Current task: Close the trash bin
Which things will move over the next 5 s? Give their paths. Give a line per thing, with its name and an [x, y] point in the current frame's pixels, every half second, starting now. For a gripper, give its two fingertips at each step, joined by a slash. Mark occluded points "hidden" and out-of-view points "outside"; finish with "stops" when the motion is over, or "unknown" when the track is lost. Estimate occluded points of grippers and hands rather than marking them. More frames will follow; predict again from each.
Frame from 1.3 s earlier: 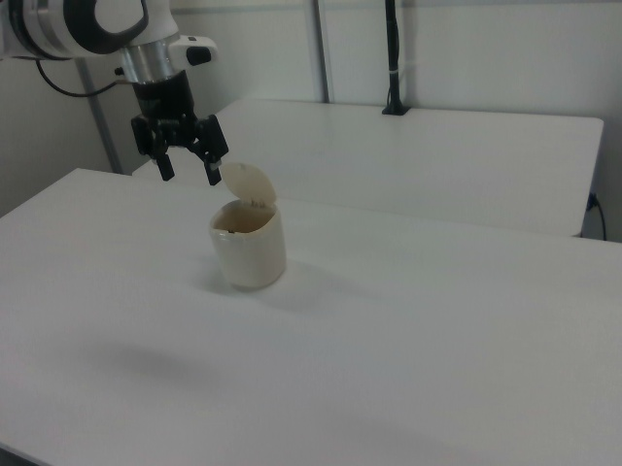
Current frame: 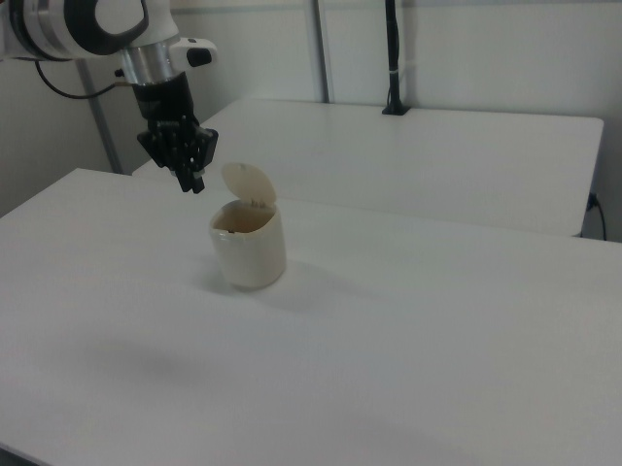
cream trash bin lid: [249, 183] [249, 183] [249, 183] [249, 183] [249, 183] [247, 188] [245, 193] [245, 202] [245, 212] stops
gripper: [200, 191]/[189, 190] [197, 187]/[197, 187] [213, 169]/[213, 169] [239, 142]/[239, 142] [252, 138]/[252, 138] [252, 155]/[251, 155] [239, 182]/[239, 182] [232, 216]/[231, 216] [232, 217]/[232, 217] [209, 202]/[209, 202] [207, 195]/[201, 194]

